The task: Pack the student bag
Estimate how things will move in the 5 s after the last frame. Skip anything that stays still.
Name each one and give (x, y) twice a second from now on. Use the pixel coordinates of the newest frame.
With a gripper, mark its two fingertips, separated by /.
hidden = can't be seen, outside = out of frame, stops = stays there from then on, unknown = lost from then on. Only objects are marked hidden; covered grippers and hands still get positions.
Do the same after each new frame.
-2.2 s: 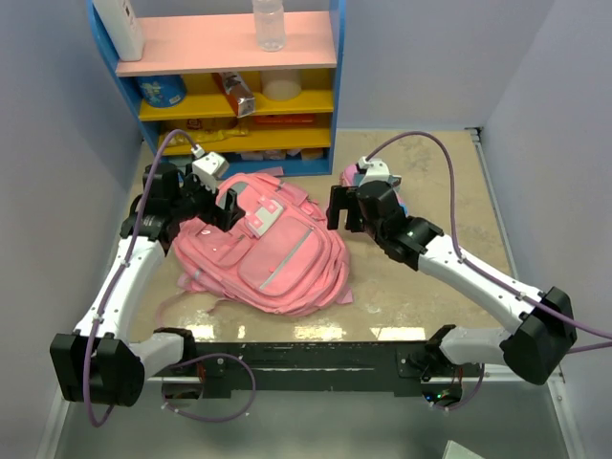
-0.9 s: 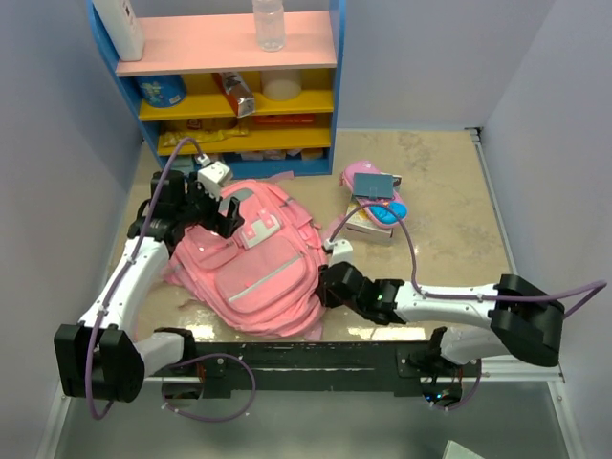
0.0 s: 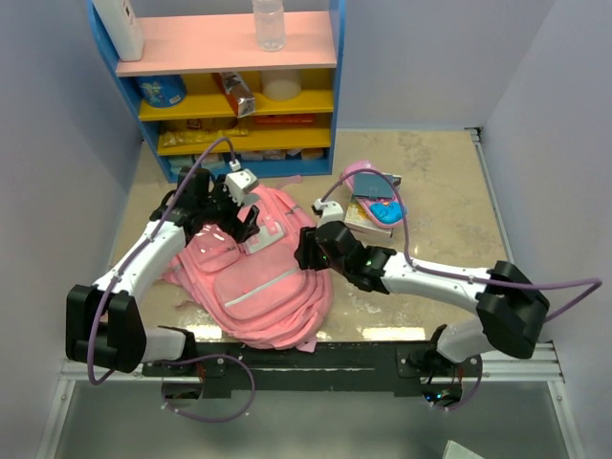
pink backpack: (254, 268) (254, 268) (254, 268) (255, 268) (256, 268) (256, 268) (256, 268) (257, 268) (260, 268) (267, 269) (268, 269)
robot's left gripper: (238, 207)/(259, 229) (244, 211)/(263, 234) (261, 227)/(275, 252) (263, 236)/(275, 261) (269, 250)/(269, 251) (269, 250)/(269, 250) (268, 251)/(269, 251) (268, 250)/(269, 252) (271, 250)/(272, 252) (271, 250)/(272, 252) (275, 238)/(276, 241)
robot's right gripper: (296, 253)/(311, 250) (293, 252)/(304, 250) (292, 259)/(301, 257) (298, 260)/(302, 260) (306, 262)/(311, 262) (304, 265)/(315, 264) (299, 254)/(304, 254) (296, 260)/(302, 260) (302, 259)/(303, 259) (312, 266)/(322, 265) (328, 270)/(335, 267)

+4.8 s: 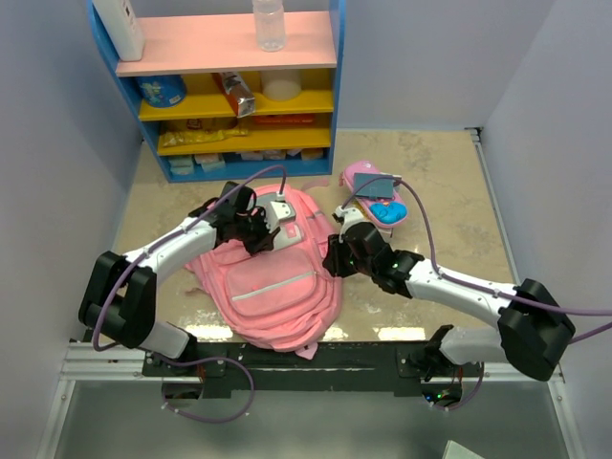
pink backpack: (268, 269) (268, 269) (268, 269) (268, 269) (268, 269) (270, 269) (269, 267) (262, 264) (250, 260) (239, 254) (244, 247)
robot's left gripper: (272, 245)/(273, 247) (275, 240)/(276, 242) (275, 241)/(276, 243) (275, 241)/(276, 243) (287, 238)/(290, 248) (305, 233)/(306, 237) (302, 221)/(302, 221) (290, 209)/(290, 209) (267, 200)/(279, 212) (221, 211)/(232, 231) (221, 236)/(228, 255)
robot's right gripper: (323, 264)/(330, 261) (319, 280)/(328, 273) (318, 278)/(327, 272) (319, 278)/(325, 273) (321, 276)/(322, 276) (323, 282)/(323, 281) (317, 298)/(318, 298) (287, 304)/(288, 304) (280, 300)/(280, 299) (282, 293)/(283, 292) (289, 277)/(290, 277)

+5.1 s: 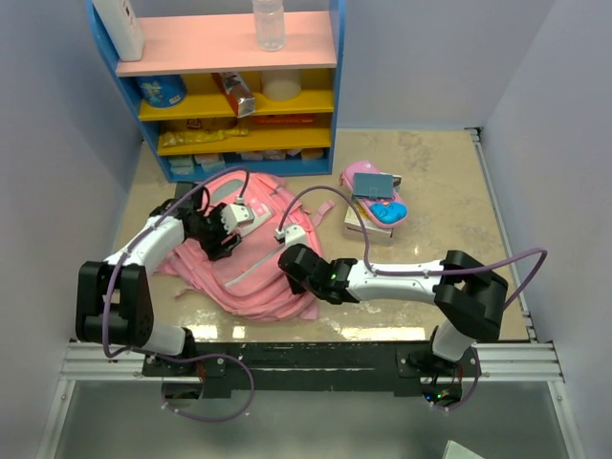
pink backpack: (245, 246) (259, 246) (266, 247) (259, 246) (248, 242) stops
robot's left gripper: (223, 235)/(232, 254) (238, 232)/(241, 236) (245, 230)/(248, 234) (247, 229)/(250, 232) (226, 228)/(229, 231) (220, 232)/(223, 235) (223, 230)/(227, 233) (225, 227)/(228, 229) (220, 217)/(234, 228) (236, 221)/(249, 240) (237, 229)/(248, 250)
robot's right gripper: (291, 276)/(291, 276) (283, 289)/(283, 288) (261, 295)/(262, 295) (245, 297)/(246, 297) (257, 292)/(257, 292) (260, 288)/(260, 288) (236, 297)/(236, 297) (211, 293)/(214, 290) (239, 288)/(258, 271) (267, 265)/(284, 260) (268, 264)/(285, 262)

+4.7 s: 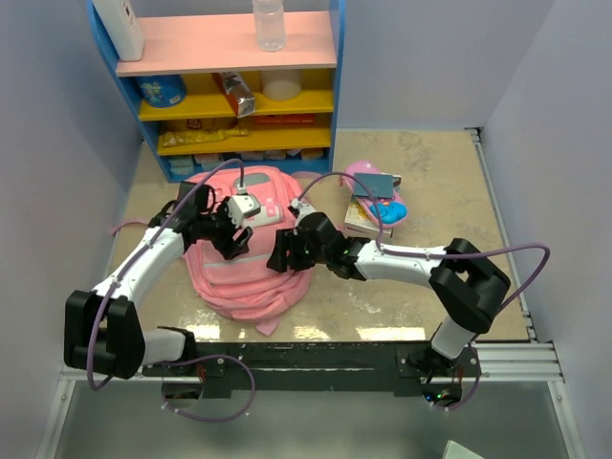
robot's left gripper: (237, 230)/(248, 249) (237, 235)/(248, 256) (241, 239)/(251, 262) (240, 240)/(249, 264) (237, 247)/(246, 273) (234, 248)/(242, 278) (232, 250)/(239, 273) (235, 259)/(237, 264) (236, 247)/(237, 249) stops
robot's right gripper: (268, 265)/(284, 261) (270, 265)/(286, 263) (272, 268)/(287, 266) (265, 263)/(278, 262) (256, 241)/(266, 242) (269, 257)/(280, 259) (275, 268)/(284, 270) (275, 275)/(282, 276) (277, 275)/(284, 275) (301, 200)/(328, 199) (370, 175)/(399, 182)

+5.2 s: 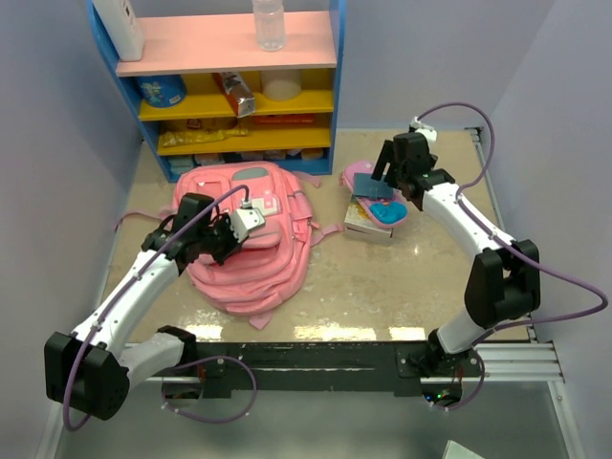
flat teal wallet: (373, 186) (373, 185) (373, 184) (342, 219) (312, 251) (291, 257) (275, 252) (254, 247) (252, 246) (252, 246) hidden
robot's left gripper: (240, 246)/(241, 248) (241, 244)/(242, 246) (241, 244)/(242, 246) (244, 237)/(245, 239) (245, 228)/(246, 230) (247, 231)/(248, 232) (250, 234)/(251, 235) (254, 230)/(256, 231) (257, 234)/(259, 236) (258, 234)/(264, 243) (253, 220)/(266, 240)
robot's right gripper: (380, 172)/(408, 181) (377, 179)/(397, 189) (389, 180)/(390, 181) (378, 180)/(378, 180) (324, 240)/(324, 241) (303, 244)/(303, 244) (290, 238)/(290, 238) (262, 234)/(263, 234) (274, 235)/(285, 237) (258, 283)/(269, 276) (228, 283)/(243, 272)

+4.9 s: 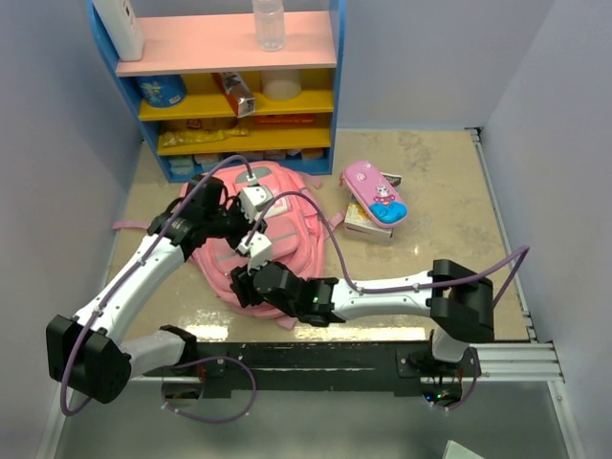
robot's left gripper: (256, 227)/(267, 244) (208, 195)/(226, 214) (211, 204)/(228, 223) (211, 205)/(228, 224) (210, 204)/(227, 223) (213, 227)/(225, 249) (224, 253)/(229, 278) (240, 259)/(242, 286) (240, 268)/(241, 276) stops
robot's right gripper: (232, 285)/(246, 274) (227, 284)/(242, 273) (230, 289)/(241, 281) (236, 289)/(244, 283) (233, 288)/(235, 286) (247, 287)/(247, 287) (251, 289)/(251, 289) (249, 286)/(250, 286) (252, 285)/(252, 285) (266, 274)/(266, 273) (287, 264)/(287, 264)

